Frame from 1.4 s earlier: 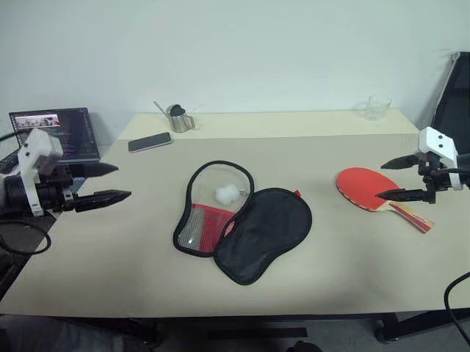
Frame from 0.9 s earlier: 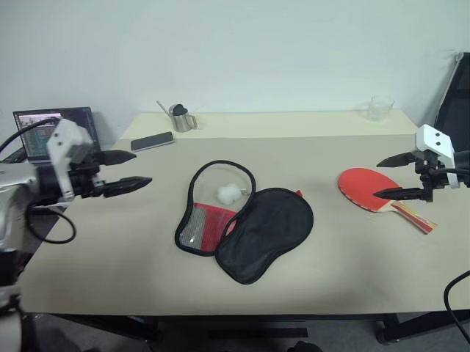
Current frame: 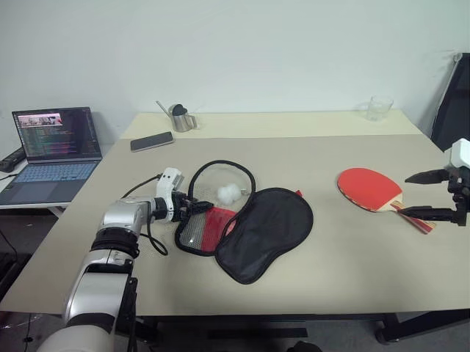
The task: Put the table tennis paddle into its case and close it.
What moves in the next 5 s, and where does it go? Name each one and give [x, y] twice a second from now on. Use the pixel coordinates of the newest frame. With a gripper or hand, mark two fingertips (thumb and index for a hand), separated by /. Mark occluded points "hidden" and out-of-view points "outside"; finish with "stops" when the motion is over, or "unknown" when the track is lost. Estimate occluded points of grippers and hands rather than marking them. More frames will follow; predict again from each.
red table tennis paddle: [378, 196] [382, 197] [385, 199] [387, 200] [390, 200] [388, 200] [386, 199] [383, 198] [381, 197] [379, 196] [377, 196]
red and black paddle case: [244, 222] [252, 209] [260, 196] [266, 185] [279, 182] [280, 183] [278, 183] [275, 183] [273, 183] stops
white plush zipper charm: [230, 194] [233, 189] [236, 183] [241, 176] [255, 161] [257, 159] [255, 159] [253, 158] [251, 158] stops
left gripper: [204, 203]/[214, 205] [213, 196]/[221, 202] [222, 189]/[227, 198] [231, 183]/[235, 193] [245, 183]/[252, 192] [242, 182]/[250, 190] [228, 176]/[239, 184] [222, 173]/[235, 181] [224, 176]/[237, 183] [224, 178]/[237, 185] [221, 178]/[235, 186]
right gripper: [405, 180]/[397, 211] [404, 178]/[396, 208] [404, 175]/[396, 205] [403, 174]/[395, 205] [401, 181]/[392, 211] [399, 184]/[394, 212] [400, 185]/[399, 210] [400, 185]/[396, 207] [405, 194]/[390, 214] [407, 199]/[385, 217] [407, 199]/[386, 214]
human hand on the left: outside outside outside outside outside outside outside outside outside [87, 316]/[16, 265] [143, 301]/[77, 253]

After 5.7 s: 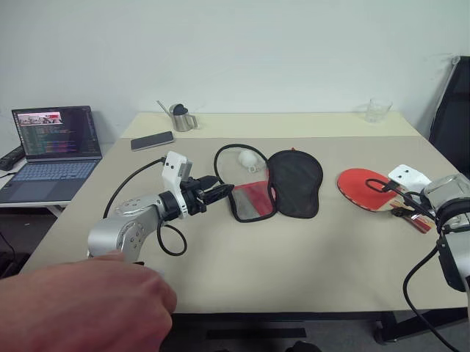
red table tennis paddle: [377, 195] [374, 191] [364, 181] [341, 166] [306, 160] [302, 170] [297, 175] [295, 177] [295, 177] [295, 173] [298, 163]
right gripper: [402, 202]/[391, 211] [395, 201]/[390, 207] [383, 192]/[378, 197] [356, 178]/[351, 182] [317, 175]/[313, 178] [314, 184]/[309, 189] [310, 190]/[305, 194] [315, 187]/[301, 198] [316, 189]/[305, 199] [313, 190]/[308, 195] [315, 181]/[310, 185]
human hand on the left: [173, 299]/[121, 254] [117, 284]/[62, 249] [62, 273]/[7, 249] outside outside outside outside outside outside outside outside

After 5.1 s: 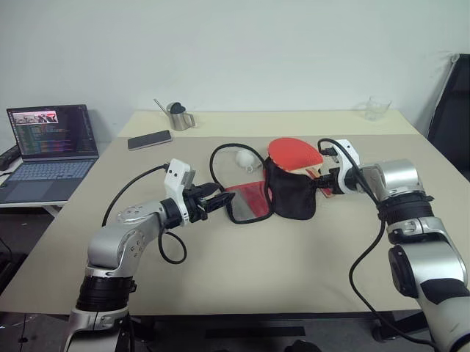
red table tennis paddle: [298, 161] [300, 163] [299, 165] [293, 165] [286, 169] [284, 171] [283, 172] stops
left gripper: [221, 185]/[236, 194] [223, 186]/[237, 195] [224, 187]/[239, 196] [225, 188]/[240, 197] [224, 185]/[238, 194] [217, 184]/[232, 194] [215, 185]/[230, 194] [213, 186]/[228, 195] stops
right gripper: [316, 179]/[311, 183] [312, 180]/[307, 183] [307, 181]/[301, 183] [298, 180]/[291, 182] [291, 183]/[284, 185] [289, 185]/[282, 187] [288, 187]/[281, 189] [288, 188]/[281, 191] stops

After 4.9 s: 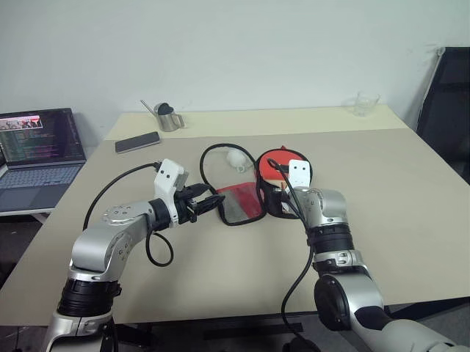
red table tennis paddle: [283, 175] [284, 176] [285, 176] [284, 176] [286, 176] [289, 176] [290, 176] [292, 177] [293, 177] [290, 177] [288, 177]
red and black paddle case: [257, 183] [258, 183] [258, 183] [257, 183] [260, 183] [263, 183] [273, 180] [291, 178] [294, 183] [290, 183] [289, 183]
left gripper: [210, 187]/[225, 196] [210, 187]/[225, 196] [208, 185]/[223, 195] [193, 180]/[204, 186] [184, 183]/[190, 192] [204, 186]/[209, 204] [241, 178]/[244, 197] [279, 175]/[278, 197] [278, 180]/[280, 198] [251, 162]/[261, 174] [231, 178]/[245, 195]
right gripper: [288, 191]/[281, 194] [292, 192]/[275, 196] [297, 192]/[273, 197] [286, 186]/[265, 195] [260, 179]/[243, 194] [260, 175]/[244, 193] [285, 160]/[268, 177] [321, 141]/[302, 157] [327, 151]/[312, 161] [320, 172]/[316, 175] [310, 196]/[307, 199]

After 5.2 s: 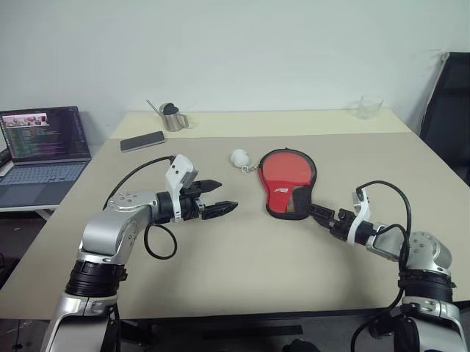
red table tennis paddle: [287, 177] [280, 178] [278, 178] [282, 178] [281, 178] [280, 178] [281, 180] [283, 182] [286, 204] [288, 224] [289, 235]
red and black paddle case: [288, 183] [281, 183] [279, 183] [283, 184] [281, 184] [281, 184] [282, 186] [284, 187] [287, 210] [290, 233] [290, 245]
white plush zipper charm: [239, 158] [234, 160] [232, 161] [236, 161] [236, 161] [235, 161] [239, 160] [242, 160] [250, 166] [253, 176] [252, 183]
left gripper: [222, 184]/[238, 204] [223, 187]/[239, 208] [222, 188]/[239, 209] [222, 189]/[239, 209] [222, 191]/[239, 211] [222, 192]/[239, 213] [222, 192]/[239, 213] [222, 192]/[239, 213] [226, 193]/[242, 214] [230, 194]/[245, 215] [231, 194]/[245, 216]
right gripper: [305, 205]/[303, 209] [293, 199]/[291, 205] [287, 195]/[285, 202] [296, 192]/[295, 198] [286, 192]/[289, 202] [278, 191]/[284, 205] [282, 198]/[285, 207] [285, 204]/[286, 210] [297, 233]/[297, 238] [303, 260]/[303, 265] [304, 275]/[304, 279]

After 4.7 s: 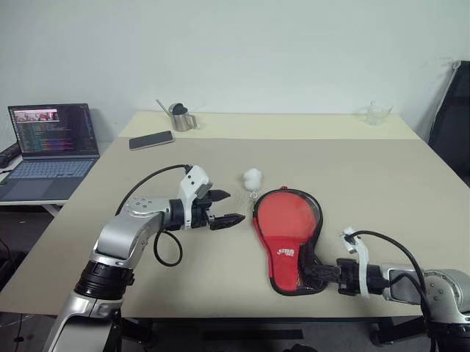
red table tennis paddle: [289, 230] [288, 238] [285, 242] [280, 243] [286, 242] [290, 242] [289, 241] [287, 241] [283, 241] [279, 241] [278, 241]
red and black paddle case: [290, 240] [290, 248] [286, 252] [282, 253] [288, 252] [293, 253] [291, 252] [289, 252] [285, 252] [282, 252] [281, 252]
white plush zipper charm: [253, 180] [252, 185] [248, 189] [244, 192] [248, 188] [252, 186] [251, 186] [249, 186] [245, 187] [242, 187] [241, 187]
left gripper: [231, 194]/[245, 216] [231, 194]/[245, 216] [230, 194]/[245, 216] [229, 195]/[244, 216] [230, 194]/[245, 216] [230, 195]/[245, 216] [229, 191]/[244, 212] [228, 185]/[244, 201] [229, 181]/[244, 186] [236, 184]/[250, 188] [241, 191]/[254, 198]
right gripper: [303, 269]/[303, 274] [305, 278]/[305, 283] [302, 281]/[302, 286] [296, 277]/[296, 283] [303, 263]/[301, 272] [325, 241]/[316, 251] [317, 212]/[305, 226] [283, 195]/[266, 207] [277, 205]/[258, 215] [273, 207]/[254, 216] [271, 207]/[253, 216]

